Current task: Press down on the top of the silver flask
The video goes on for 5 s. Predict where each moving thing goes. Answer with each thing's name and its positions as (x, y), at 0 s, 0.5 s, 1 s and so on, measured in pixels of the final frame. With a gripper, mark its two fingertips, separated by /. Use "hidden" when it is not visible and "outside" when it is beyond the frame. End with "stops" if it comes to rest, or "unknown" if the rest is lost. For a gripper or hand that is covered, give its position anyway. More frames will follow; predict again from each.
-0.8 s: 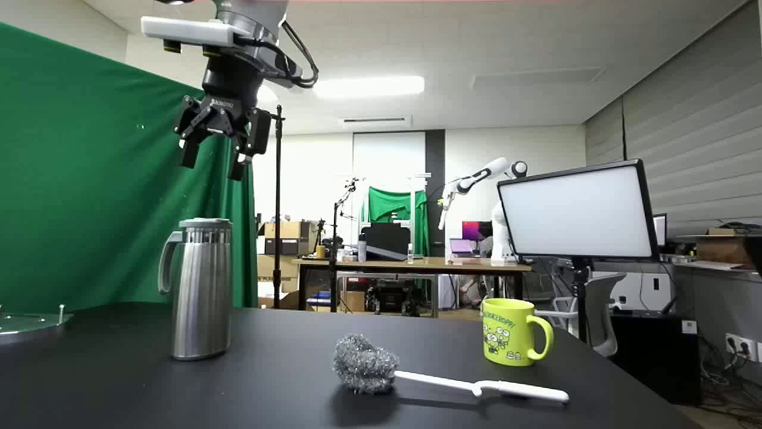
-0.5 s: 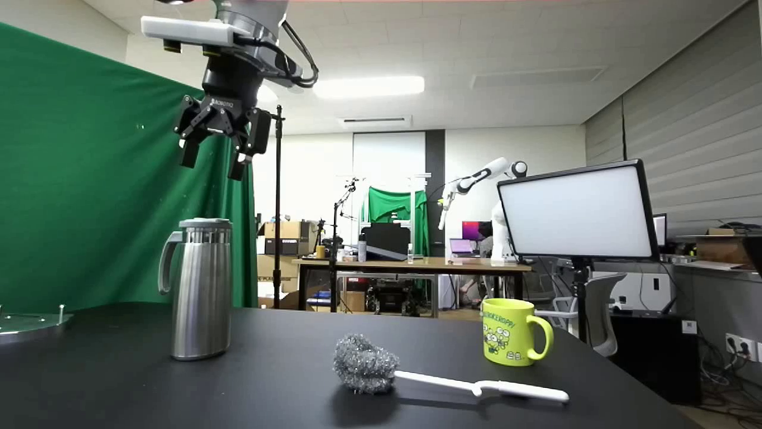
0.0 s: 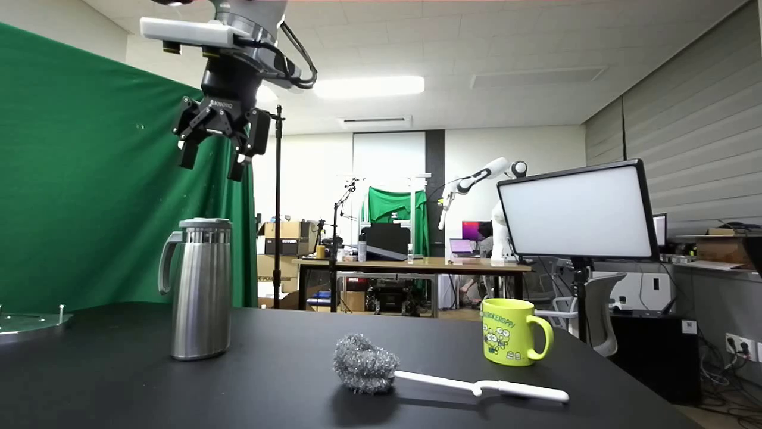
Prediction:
black robot gripper: (187, 167)/(233, 180) (196, 182)/(229, 188) (206, 198)/(212, 199) (202, 204)/(206, 205) (199, 211)/(201, 211) (198, 219)/(200, 219) (198, 219)/(200, 219) (193, 217)/(197, 218) (195, 219)/(198, 219) (196, 220)/(200, 220) (199, 212)/(202, 212)

